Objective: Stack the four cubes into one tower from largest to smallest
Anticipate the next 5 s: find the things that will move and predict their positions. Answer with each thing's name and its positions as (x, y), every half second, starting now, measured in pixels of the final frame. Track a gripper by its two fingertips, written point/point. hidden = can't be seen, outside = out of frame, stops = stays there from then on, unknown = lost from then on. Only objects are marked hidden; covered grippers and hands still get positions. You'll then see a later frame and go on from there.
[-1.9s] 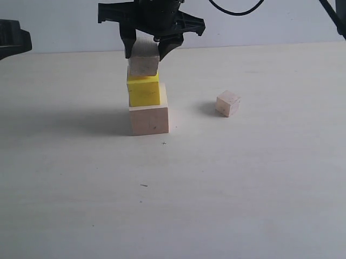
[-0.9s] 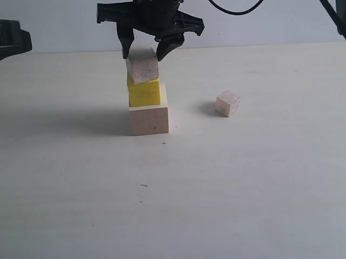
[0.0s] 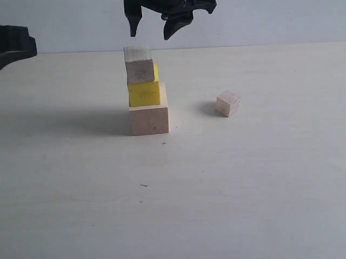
small wooden cube: (228, 104) (228, 104) (228, 104) (228, 104) (228, 104) (228, 104) (228, 104) (228, 104) (228, 104) (229, 104) (226, 94)
robot's left gripper: (29, 45)/(30, 45) (33, 49)/(34, 49) (31, 48)/(32, 48) (26, 50)/(26, 50) (22, 66)/(23, 66) (21, 69)/(22, 69) stops
robot's right gripper: (134, 31)/(166, 35) outside (258, 2)/(258, 1) (280, 63)/(280, 63) (266, 53)/(266, 53) (240, 69)/(240, 69) (226, 85)/(242, 74) (220, 98)/(238, 86) (217, 107)/(235, 96) (218, 109)/(234, 98) (223, 108)/(235, 100)

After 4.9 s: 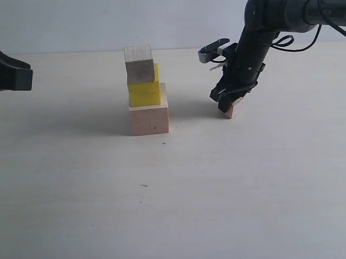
small wooden cube: (231, 105) (204, 51) (180, 32) (157, 17) (137, 23) (128, 30) (133, 31) (134, 35) (134, 35) (134, 35) (138, 40)
robot's left gripper: (21, 70)/(22, 70) (18, 79)/(19, 79) (17, 80)/(18, 80) (17, 80)/(18, 80) (17, 80)/(18, 80) (18, 80)/(18, 80) (18, 80)/(18, 80) (18, 80)/(18, 80) (18, 80)/(18, 80) (19, 76)/(20, 76) (20, 74)/(20, 74)
robot's right gripper: (222, 110)/(234, 102) (196, 53)/(208, 49) (188, 0)/outside (145, 23)/(149, 9) (133, 24)/(137, 9) (123, 36)/(127, 20) (125, 34)/(129, 20) (127, 46)/(131, 31) (127, 42)/(130, 28) (126, 41)/(130, 26) (128, 49)/(131, 34)

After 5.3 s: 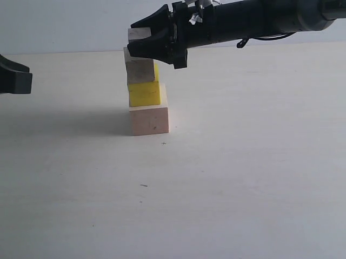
small wooden cube: (140, 44) (140, 44) (140, 44) (140, 44) (140, 44) (140, 44) (140, 44) (140, 44) (141, 44) (147, 44) (146, 44)
robot's left gripper: (20, 74)/(20, 74) (20, 73)/(21, 74) (43, 75)/(44, 75) (59, 45)/(59, 45) (86, 59)/(86, 59) (109, 62)/(109, 62) (115, 59)/(115, 59) (117, 56)/(117, 56) (117, 56)/(117, 56) (128, 51)/(128, 51) (124, 55)/(124, 55)
robot's right gripper: (128, 51)/(131, 32) (127, 44)/(131, 24) outside (192, 11)/(192, 11) (190, 16)/(190, 16) (177, 36)/(177, 36) (180, 41)/(180, 41) (178, 40)/(178, 40) (178, 39)/(178, 39) (177, 56)/(177, 56) (158, 69)/(159, 69)

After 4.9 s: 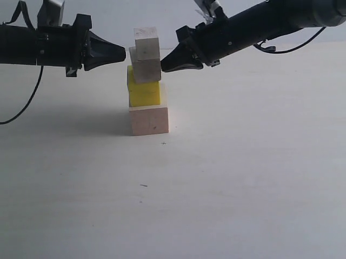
small wooden cube: (147, 44) (144, 44) (144, 44) (144, 44) (142, 45) (142, 45) (142, 45) (142, 45) (141, 45) (137, 46) (138, 46)
robot's left gripper: (124, 53)/(124, 53) (124, 58)/(124, 58) (125, 58)/(125, 58) (125, 58)/(125, 58) (125, 59)/(125, 59) (124, 54)/(125, 54) (125, 49)/(125, 48) (125, 47)/(125, 47) (126, 45)/(126, 45) stops
robot's right gripper: (162, 67)/(162, 67) (159, 71)/(159, 71) (164, 65)/(164, 65) (160, 69)/(160, 69) (157, 71)/(158, 71) (161, 62)/(161, 62) (161, 48)/(161, 49) (156, 44)/(156, 44) (155, 44)/(155, 44) (150, 46)/(150, 46) (151, 44)/(151, 44)

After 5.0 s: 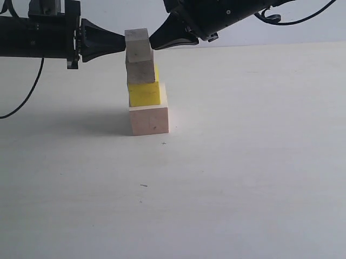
robot's left gripper: (126, 44)/(126, 44) (117, 41)/(117, 41) outside outside outside outside outside outside outside outside outside
robot's right gripper: (151, 44)/(151, 44) (166, 35)/(166, 35) outside outside stops

